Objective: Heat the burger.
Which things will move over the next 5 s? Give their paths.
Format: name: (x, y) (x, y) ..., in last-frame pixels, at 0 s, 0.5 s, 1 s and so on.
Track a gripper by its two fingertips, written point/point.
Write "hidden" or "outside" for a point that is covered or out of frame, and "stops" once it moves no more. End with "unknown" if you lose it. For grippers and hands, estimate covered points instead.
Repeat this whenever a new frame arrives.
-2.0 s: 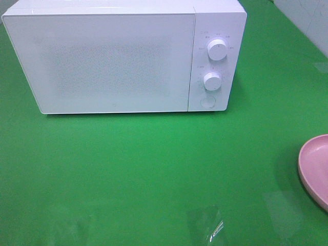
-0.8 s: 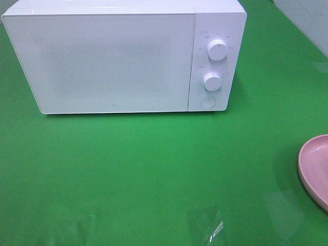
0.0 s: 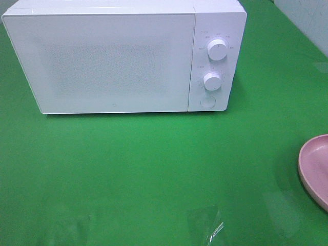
black robot gripper: outside (309, 55)/(314, 55) (302, 61)/(307, 61) (266, 82)/(272, 82) (236, 90)/(242, 90) (215, 86)/(221, 87) (221, 81)/(225, 84) (229, 84)/(231, 90) (226, 103)/(227, 108) (215, 115)/(216, 120) (210, 109)/(211, 113)

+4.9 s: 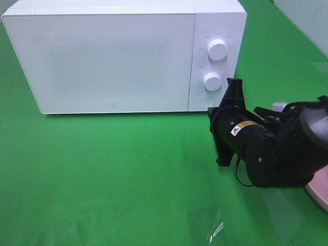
white microwave door: (106, 64) (106, 64) (106, 64) (104, 68) (99, 78) (91, 90) (68, 108) (58, 116) stops
black robot gripper: (211, 110)/(211, 114) (209, 105)/(210, 109) (208, 101)/(209, 105) (208, 100)/(208, 103) (206, 99)/(207, 103) (205, 98)/(206, 102) (205, 98)/(206, 102) (206, 100)/(207, 104) (212, 109)/(213, 114) (222, 98)/(223, 103) (235, 81)/(237, 87)

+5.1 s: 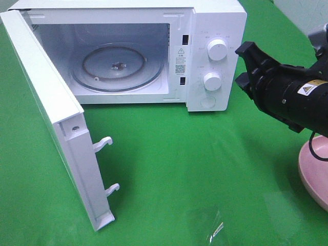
black robot gripper: (238, 78)/(240, 84) (242, 110)/(252, 113) (251, 139)/(268, 139) (266, 164)/(291, 161) (281, 167)/(304, 163) (301, 175)/(323, 169) (289, 179)/(323, 173) (280, 184)/(320, 177) (279, 185)/(320, 178) (299, 185)/(316, 181) (308, 190)/(318, 186)

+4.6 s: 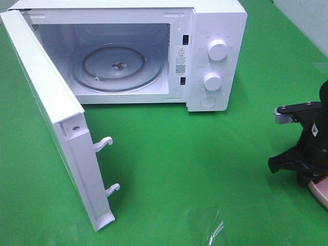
pink plate: (326, 174) (327, 177) (327, 179) (327, 179) hidden hidden (324, 152) (290, 139) (252, 127) (199, 138) (198, 137)
burger with lettuce: hidden hidden hidden hidden hidden hidden (326, 141) (295, 122) (251, 101) (191, 107) (187, 109)
black robot gripper: (303, 184)/(315, 181) (310, 191)/(319, 188) (316, 197)/(323, 194) (315, 197)/(322, 193) (317, 187)/(324, 183) (320, 186)/(324, 181) (322, 187)/(324, 180) (297, 170)/(299, 162) (270, 156)/(271, 147) (229, 173)/(232, 162) (236, 165)/(241, 154)

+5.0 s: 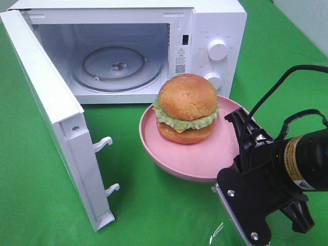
pink plate: (198, 137) (190, 132) (182, 127) (173, 122) (161, 115) (141, 112) (130, 103) (121, 94) (116, 85) (112, 74) (109, 69)
burger with lettuce: (187, 109) (178, 104) (169, 99) (160, 94) (149, 90) (130, 89) (120, 80) (114, 72) (111, 64) (108, 53) (106, 49)
black robot gripper: (236, 165)/(241, 154) (230, 160)/(235, 149) (224, 155)/(229, 144) (217, 150)/(223, 139) (204, 135)/(209, 126) (179, 129)/(184, 120) (163, 116)/(168, 108) (150, 106)/(154, 98) (141, 95)/(144, 88) (134, 85)/(138, 78) (129, 80)/(132, 73)

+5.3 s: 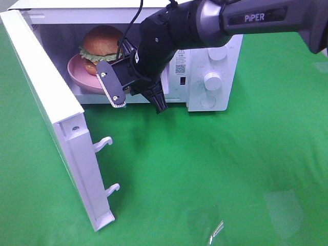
pink plate: (108, 71) (120, 66) (120, 68) (114, 69) stops
burger with lettuce: (105, 51) (117, 48) (117, 50) (109, 51) stops
black robot gripper: (126, 82)/(130, 75) (132, 78)/(135, 72) (131, 80)/(134, 74) (125, 83)/(129, 75) (125, 85)/(130, 69) (130, 86)/(133, 59) (134, 92)/(135, 53) (140, 110)/(140, 57) (153, 123)/(163, 62) (176, 137)/(195, 109) (224, 148)/(244, 151)

